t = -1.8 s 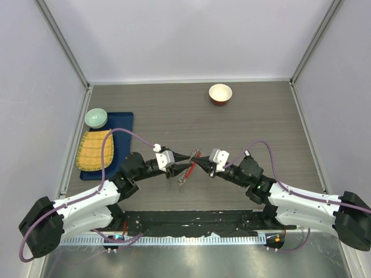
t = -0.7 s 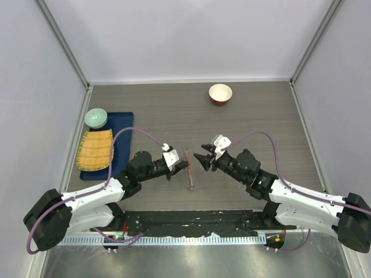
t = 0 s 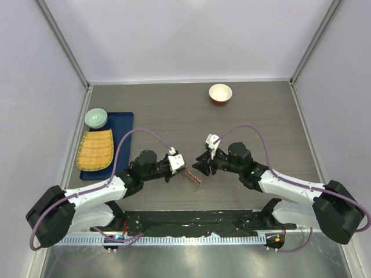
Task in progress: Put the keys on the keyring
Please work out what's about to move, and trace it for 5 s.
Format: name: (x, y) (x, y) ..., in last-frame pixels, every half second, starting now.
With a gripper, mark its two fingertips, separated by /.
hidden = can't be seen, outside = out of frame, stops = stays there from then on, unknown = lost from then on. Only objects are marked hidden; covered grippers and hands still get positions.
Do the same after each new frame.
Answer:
robot's left gripper: (185, 168)/(185, 168) (184, 168)/(184, 168) (185, 165)/(185, 165) (187, 166)/(187, 166) (188, 168)/(188, 168) (185, 163)/(188, 171) (180, 163)/(184, 173) (176, 168)/(183, 178) (177, 167)/(183, 176) (186, 170)/(188, 174) (192, 166)/(193, 170)
robot's right gripper: (193, 165)/(196, 159) (190, 167)/(192, 162) (189, 169)/(191, 163) (189, 168)/(191, 162) (189, 169)/(189, 167) (190, 168)/(190, 168) (189, 164)/(189, 164) (198, 161)/(198, 161) (200, 166)/(200, 166) (199, 168)/(199, 168) (198, 169)/(198, 169)

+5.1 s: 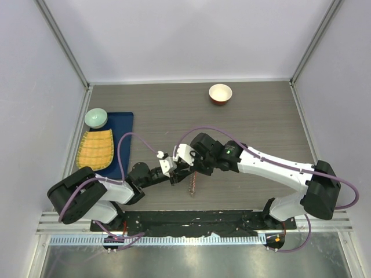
robot's left gripper: (193, 165)/(194, 170) (194, 166)/(195, 170) (188, 167)/(191, 172) (189, 169)/(192, 174) (189, 166)/(191, 171) (191, 166)/(192, 170) (192, 167)/(193, 169) (192, 169)/(192, 169) (188, 166)/(188, 166) stops
robot's right gripper: (198, 169)/(198, 169) (199, 170)/(199, 170) (198, 169)/(198, 169) (197, 168)/(197, 168) (197, 167)/(197, 167) (196, 168)/(196, 167) (196, 168)/(196, 168) (196, 168)/(197, 166) (198, 167)/(201, 162) (193, 167)/(196, 162) (191, 169)/(193, 164)

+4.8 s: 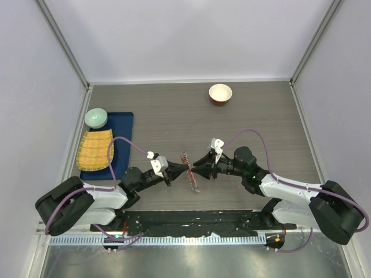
robot's left gripper: (188, 166)/(188, 166) (189, 168)/(189, 168) (187, 164)/(189, 168) (177, 160)/(181, 166) (174, 160)/(179, 167) (182, 168)/(185, 175) (189, 167)/(191, 173) (191, 169)/(191, 172) stops
robot's right gripper: (192, 169)/(193, 164) (191, 169)/(192, 167) (192, 167)/(192, 167) (192, 159)/(192, 159) (198, 165)/(198, 165) (197, 169)/(197, 169) stops

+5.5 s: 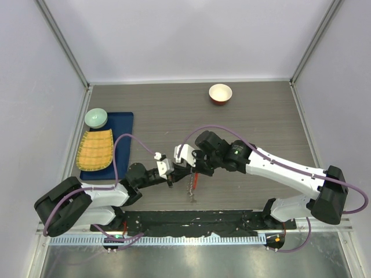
large keyring with red handle: (194, 178) (189, 177) (187, 174) (187, 174) (186, 175) (187, 178) (188, 177) (191, 172) (194, 169) (193, 174) (193, 176)
robot's left gripper: (193, 170)/(193, 170) (188, 171)/(188, 171) (186, 169)/(186, 169) (186, 168)/(186, 168) (186, 169)/(186, 169) (187, 171)/(187, 171) (188, 172)/(188, 172) (180, 164)/(183, 171) (175, 162)/(180, 170) (184, 167)/(187, 174) (191, 167)/(193, 171)
robot's right gripper: (195, 172)/(195, 170) (197, 169)/(200, 162) (195, 171)/(197, 165) (187, 171)/(189, 165) (188, 169)/(188, 169) (189, 173)/(189, 169) (189, 172)/(189, 172) (189, 160)/(189, 160) (197, 161)/(197, 160) (197, 167)/(197, 166) (197, 168)/(197, 167)

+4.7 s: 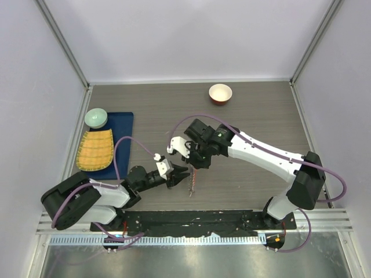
large keyring with red handle: (193, 176) (193, 176) (194, 175) (194, 175) (194, 176) (190, 175) (183, 172) (179, 170) stops
robot's left gripper: (188, 169)/(190, 173) (193, 165)/(194, 169) (192, 163)/(194, 169) (192, 164)/(193, 168) (193, 167)/(193, 167) (189, 167)/(189, 167) (181, 164)/(181, 164) (177, 164)/(177, 164) stops
robot's right gripper: (197, 167)/(197, 167) (197, 167)/(197, 167) (196, 167)/(196, 167) (196, 167)/(196, 167) (196, 167)/(196, 167) (197, 168)/(200, 155) (229, 145)/(242, 139) (239, 145)/(247, 142) (241, 149)/(245, 148) (242, 149)/(245, 147) (244, 148)/(244, 148)

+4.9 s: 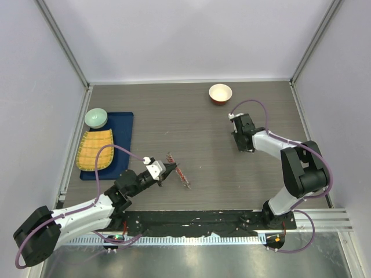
large keyring with red handle: (179, 170) (180, 172) (183, 175) (186, 177) (190, 177) (193, 178) (193, 179) (194, 177) (195, 174) (191, 176) (190, 177)
key with black tag: (249, 151) (223, 147) (205, 163) (199, 172) (199, 175) (198, 175) (199, 178) (200, 176) (201, 173) stops
robot's left gripper: (176, 164)/(176, 164) (178, 166)/(178, 166) (181, 169)/(181, 169) (188, 171)/(188, 171) (191, 172)/(191, 172) (192, 172)/(192, 172) (193, 173)/(193, 173) (193, 173)/(193, 173) (193, 168)/(193, 168) (191, 170)/(191, 170) (191, 172)/(191, 172)
robot's right gripper: (245, 148)/(245, 148) (229, 145)/(229, 145) (206, 160)/(206, 160) (201, 166)/(201, 166) (199, 171)/(199, 171) (199, 172)/(199, 172) (199, 173)/(199, 173) (200, 174)/(200, 174) (202, 169)/(202, 169) (201, 167)/(201, 167) (199, 170)/(199, 170)

